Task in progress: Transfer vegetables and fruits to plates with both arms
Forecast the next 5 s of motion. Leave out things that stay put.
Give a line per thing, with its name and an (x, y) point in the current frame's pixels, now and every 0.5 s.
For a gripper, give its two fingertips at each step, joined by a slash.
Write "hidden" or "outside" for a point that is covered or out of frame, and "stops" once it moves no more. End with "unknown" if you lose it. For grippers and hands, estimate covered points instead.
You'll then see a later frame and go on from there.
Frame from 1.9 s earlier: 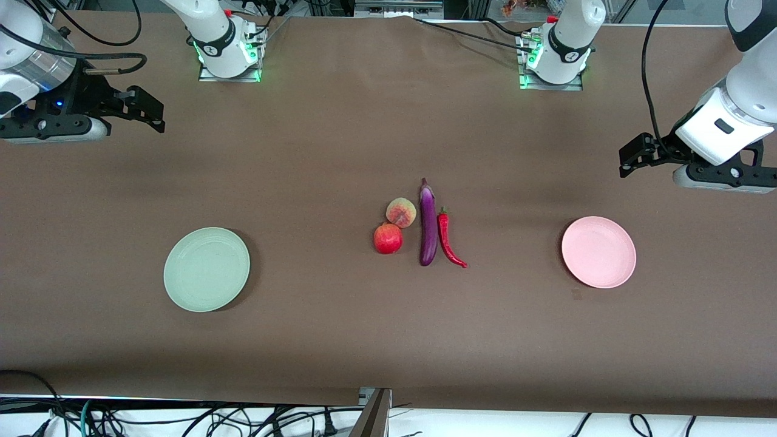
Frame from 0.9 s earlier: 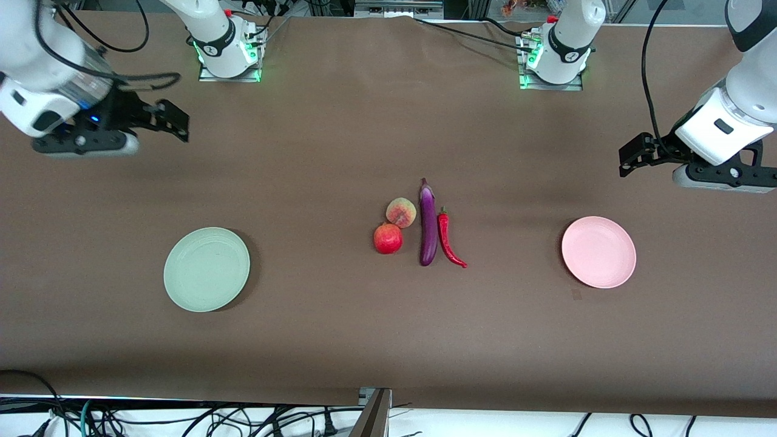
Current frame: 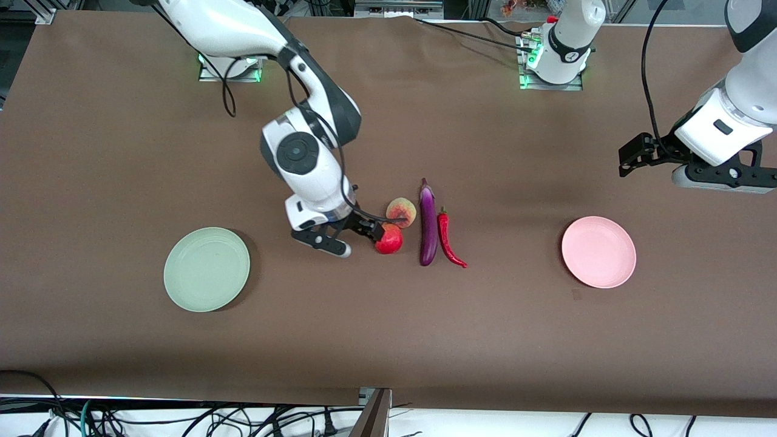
red pomegranate: (387, 239) (387, 240) (388, 237) (393, 236) (398, 235) (399, 234) (400, 233) (407, 234) (400, 239) (340, 248) (233, 255)
robot's left gripper: (622, 172)/(671, 176) (622, 172)/(671, 176) (621, 169)/(669, 173) (625, 170)/(673, 173) (626, 170)/(674, 173) (626, 170)/(674, 173) (626, 170)/(674, 173) (626, 170)/(674, 173) (626, 170)/(674, 173) (613, 174)/(660, 178) (527, 223)/(564, 223)
robot's right gripper: (342, 229)/(374, 241) (367, 238)/(394, 251) (371, 247)/(396, 261) (381, 245)/(401, 257) (385, 244)/(403, 254) (385, 245)/(403, 255) (386, 244)/(405, 255) (395, 235)/(415, 245) (390, 239)/(409, 250) (329, 255)/(352, 264) (219, 271)/(246, 272)

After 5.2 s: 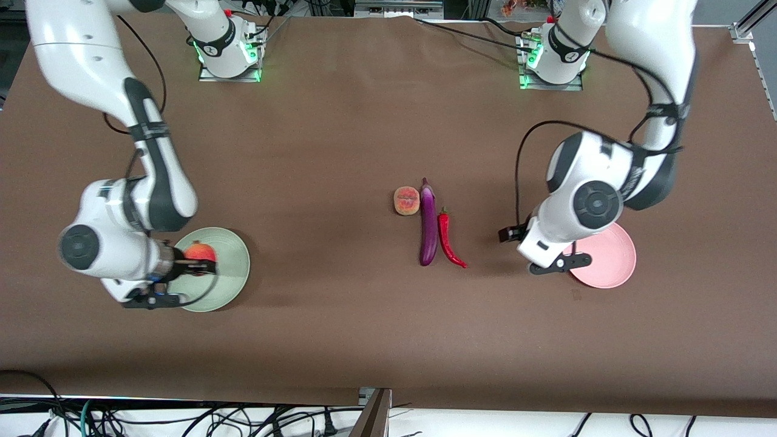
red pomegranate: (199, 257) (184, 256) stops
pinkish yellow peach: (407, 200) (407, 200) (407, 200) (407, 200) (407, 200) (407, 200) (407, 200) (407, 200) (405, 207) (339, 231) (267, 250)
red chili pepper: (448, 240) (448, 240) (448, 240) (451, 239) (460, 239) (520, 237) (569, 243) (582, 250) stops
robot's left gripper: (506, 238)/(541, 232) (459, 269)/(486, 257) (432, 255)/(458, 244) (443, 252)/(453, 248) (448, 250)/(453, 248) (513, 249)/(518, 247) (579, 247)/(585, 247) (567, 252)/(577, 254) (564, 248)/(599, 254) (501, 219)/(534, 229) (431, 211)/(459, 224)
robot's right gripper: (183, 271)/(209, 270) (166, 268)/(195, 267) (191, 269)/(223, 271) (254, 254)/(287, 262) (268, 247)/(301, 256) (333, 219)/(362, 234) (392, 195)/(419, 211) (393, 196)/(420, 210) (396, 202)/(417, 212) (332, 225)/(358, 234) (219, 257)/(246, 260)

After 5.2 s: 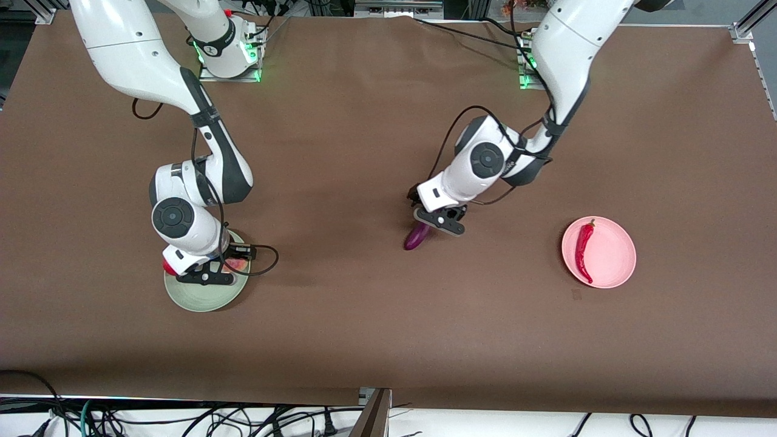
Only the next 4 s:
purple eggplant: (426, 214) (451, 223) (476, 232) (579, 236) (608, 239) (611, 241) (612, 241) (608, 239) (606, 238)
robot's left gripper: (412, 203)/(440, 215) (414, 213)/(430, 219) (464, 233)/(476, 235) (578, 238)/(591, 240) (602, 238)/(617, 241) (606, 244)/(643, 254) (639, 212)/(688, 221) (661, 208)/(714, 214) (651, 174)/(702, 176)
robot's right gripper: (219, 257)/(245, 258) (200, 253)/(234, 255) (176, 229)/(216, 231) (129, 172)/(174, 174) (114, 172)/(160, 173) (110, 173)/(156, 173) stops

